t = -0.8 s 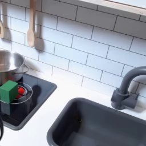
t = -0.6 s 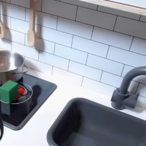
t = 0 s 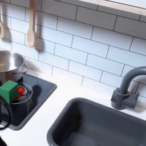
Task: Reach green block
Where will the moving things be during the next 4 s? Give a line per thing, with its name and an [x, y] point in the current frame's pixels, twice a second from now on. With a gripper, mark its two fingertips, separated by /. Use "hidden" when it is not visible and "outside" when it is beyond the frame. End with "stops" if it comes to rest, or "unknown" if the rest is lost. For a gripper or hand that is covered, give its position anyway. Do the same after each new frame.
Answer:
gripper: outside outside outside/[1, 119] outside/[3, 106] outside/[7, 91] outside/[13, 81] outside/[15, 82] outside/[14, 86] outside/[13, 94]

